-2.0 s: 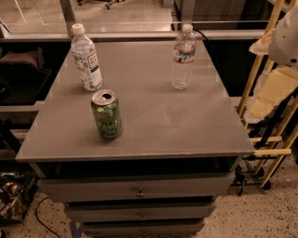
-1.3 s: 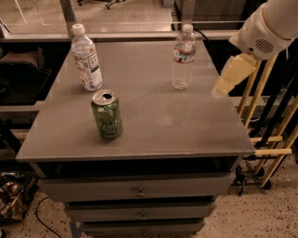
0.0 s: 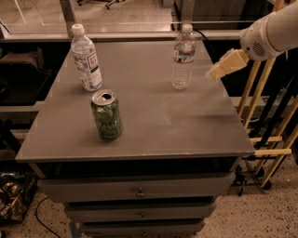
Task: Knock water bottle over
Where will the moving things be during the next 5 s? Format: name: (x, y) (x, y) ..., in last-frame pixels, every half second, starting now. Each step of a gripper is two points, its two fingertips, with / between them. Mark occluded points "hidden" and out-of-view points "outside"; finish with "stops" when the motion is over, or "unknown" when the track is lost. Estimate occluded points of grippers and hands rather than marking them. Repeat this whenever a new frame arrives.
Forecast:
clear water bottle with red-striped label: (183, 59) (183, 59) (183, 59) (183, 59) (183, 59) (183, 59) (183, 59) (183, 57) (188, 55) (193, 59) (195, 70)
robot gripper with yellow fingers: (208, 76)/(239, 35) (201, 74)/(231, 40) (195, 71)/(223, 44) (189, 68)/(215, 46) (182, 68)/(205, 43) (176, 67)/(195, 43) (175, 64)/(188, 47) (176, 61)/(184, 49) (181, 61)/(187, 48) (187, 67)/(190, 51) (191, 78)/(190, 60)

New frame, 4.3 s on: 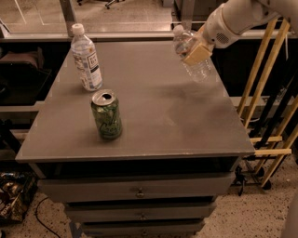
clear water bottle with red-striped label: (192, 54) (195, 67) (195, 76) (192, 80) (187, 82) (186, 83) (185, 84) (185, 83) (185, 79) (184, 76) (183, 76)
robot gripper with yellow fingers: (185, 62)/(189, 48) (190, 75)/(190, 58) (191, 84)/(189, 66) (189, 88)/(187, 68) (185, 92)/(183, 72) (184, 93)/(182, 72) (183, 94)/(181, 73) (184, 99)/(177, 70) (186, 102)/(177, 66) (190, 103)/(180, 61) (195, 102)/(186, 54)

